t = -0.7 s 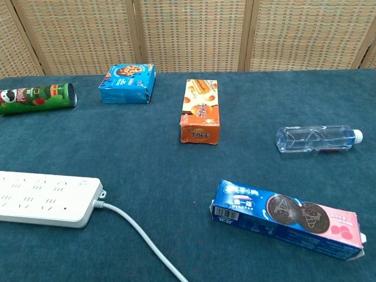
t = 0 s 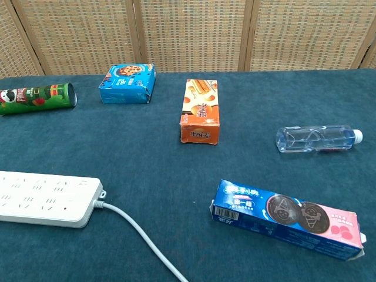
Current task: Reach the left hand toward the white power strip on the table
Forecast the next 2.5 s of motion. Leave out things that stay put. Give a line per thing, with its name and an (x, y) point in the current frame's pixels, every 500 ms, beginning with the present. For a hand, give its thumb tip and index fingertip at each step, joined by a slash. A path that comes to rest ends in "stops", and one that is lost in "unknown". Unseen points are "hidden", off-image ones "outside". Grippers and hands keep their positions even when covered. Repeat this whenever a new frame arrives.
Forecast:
left robot hand: outside (5, 188)/(44, 176) (26, 199)/(69, 189) (29, 207)/(70, 198) (22, 192)/(65, 180) outside

